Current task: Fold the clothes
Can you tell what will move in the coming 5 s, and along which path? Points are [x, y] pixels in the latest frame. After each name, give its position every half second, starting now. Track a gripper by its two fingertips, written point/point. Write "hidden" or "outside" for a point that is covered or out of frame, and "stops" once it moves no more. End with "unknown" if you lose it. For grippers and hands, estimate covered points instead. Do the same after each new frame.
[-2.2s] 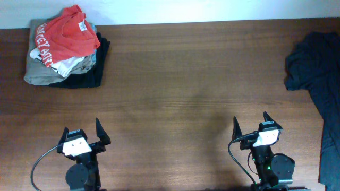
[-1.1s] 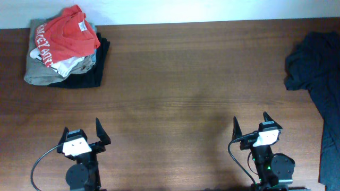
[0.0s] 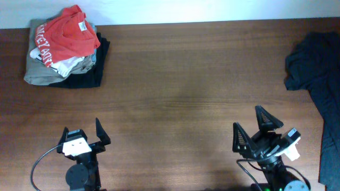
dark green Nike T-shirt: [325, 91] [325, 91] [325, 91] [325, 91] [325, 91] [322, 93] [314, 96] [292, 98] [225, 97] [213, 101] [211, 102]
robot's right gripper: [238, 122]/[258, 106] [258, 42]/[289, 47] [296, 63]/[324, 68] [288, 75]/[308, 77] [291, 74]/[304, 75] [294, 75]/[300, 75] [296, 74]/[296, 74] [213, 54]/[213, 54] [125, 107]/[125, 107] [118, 113]/[122, 111] [154, 83]/[166, 79]

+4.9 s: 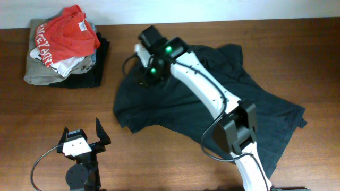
dark green Nike T-shirt: [211, 102] [211, 102] [211, 102] [211, 102] [209, 99] [206, 95] [200, 94] [190, 95] [181, 96] [175, 97] [173, 97]
robot's right gripper: [141, 85]/[153, 80] [218, 64]/[241, 67] [263, 93]/[265, 94] [263, 96]/[263, 96] [266, 76]/[266, 76] [232, 55]/[232, 55] [226, 42]/[226, 42] [208, 50]/[208, 50] [184, 49]/[185, 49] [149, 46]/[163, 47] [237, 16]/[262, 26]

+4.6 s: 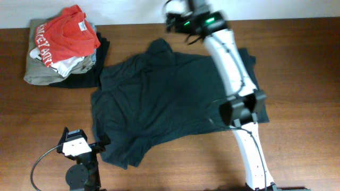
robot's left gripper: [66, 129]/[94, 120] [66, 129]/[94, 120] [66, 129]/[94, 120] [70, 121]/[100, 116] [72, 99]/[105, 102] [86, 134]/[111, 119] [98, 155]/[125, 141] [115, 171]/[136, 155] [118, 168]/[126, 162] [119, 164]/[123, 161] [119, 164]/[123, 161]
robot's right gripper: [169, 22]/[191, 24] [257, 15]/[284, 28] [284, 57]/[319, 69] [283, 88]/[309, 105] [276, 84]/[296, 103] [275, 82]/[295, 101] [275, 80]/[295, 99] [275, 80]/[295, 98] [275, 86]/[296, 104] [266, 104]/[280, 116] [255, 115]/[266, 124]

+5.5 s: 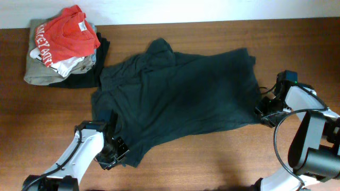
dark green Nike T-shirt: [173, 97] [173, 97] [180, 97] [189, 98] [186, 75] [163, 105] [211, 84] [207, 3] [198, 53] [204, 65] [206, 78]
robot's left gripper: [120, 163]/[121, 162] [119, 160]/[119, 160] [115, 159]/[115, 159] [119, 129]/[119, 129] [94, 65]/[94, 65] [15, 73]/[15, 73] outside outside [121, 67]/[121, 67] [134, 98]/[134, 98] [127, 134]/[127, 134]
robot's right gripper: [256, 116]/[263, 123] [262, 120]/[262, 120] [278, 124]/[278, 124] [285, 116]/[285, 116] [321, 69]/[321, 69] outside [325, 5]/[325, 5] outside [299, 70]/[299, 70] [310, 98]/[311, 98] [316, 106]/[316, 106]

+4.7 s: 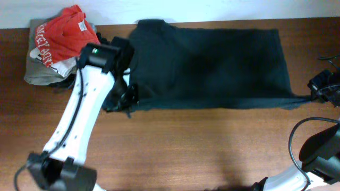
dark green Nike T-shirt: [205, 68] [206, 85] [207, 86] [206, 85] [205, 82] [204, 80] stops
robot's left gripper: [128, 111]/[128, 111] [130, 143]/[130, 143] [133, 147]/[133, 147] [133, 121]/[133, 121] [131, 102]/[131, 102] [134, 102]/[134, 102] [121, 102]/[146, 96] [135, 106]/[153, 101] [145, 102]/[148, 101] [152, 90]/[152, 90] [153, 77]/[153, 77]
robot's right gripper: [313, 100]/[313, 100] [324, 114]/[324, 114] [317, 129]/[317, 129] [310, 122]/[310, 122] [298, 104]/[298, 104] [296, 90]/[297, 91] [284, 79]/[299, 95] [272, 76]/[288, 92] stops

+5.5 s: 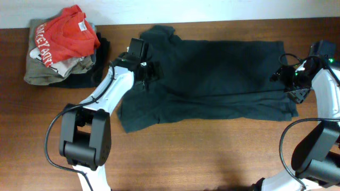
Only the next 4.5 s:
robot's left gripper: [138, 78]/[159, 71] [143, 92]/[153, 89] [143, 89]/[144, 88] [130, 75]/[132, 75] [149, 97]/[150, 97] [154, 92]/[154, 92] [154, 90]/[154, 90] [154, 82]/[154, 82] [141, 83]/[146, 82] [147, 86]/[161, 83]
robot's right gripper: [271, 80]/[287, 95] [268, 83]/[284, 98] [268, 83]/[284, 98] [268, 83]/[284, 98] [266, 83]/[283, 97] [263, 83]/[280, 97] stops

